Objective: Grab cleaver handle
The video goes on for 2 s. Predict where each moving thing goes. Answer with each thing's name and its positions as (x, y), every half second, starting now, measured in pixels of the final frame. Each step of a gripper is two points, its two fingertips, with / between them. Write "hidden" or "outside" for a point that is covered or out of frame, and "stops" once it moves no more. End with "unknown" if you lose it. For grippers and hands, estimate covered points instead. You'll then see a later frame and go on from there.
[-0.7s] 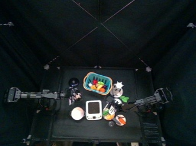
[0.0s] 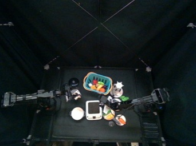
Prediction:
slotted toy spatula: (108, 105) (99, 104) (95, 103) (90, 102) (83, 102)
robot's right gripper: (96, 106)/(98, 102) (89, 105)/(91, 100) (86, 103)/(88, 99) (77, 102)/(79, 97) (73, 99)/(76, 94)

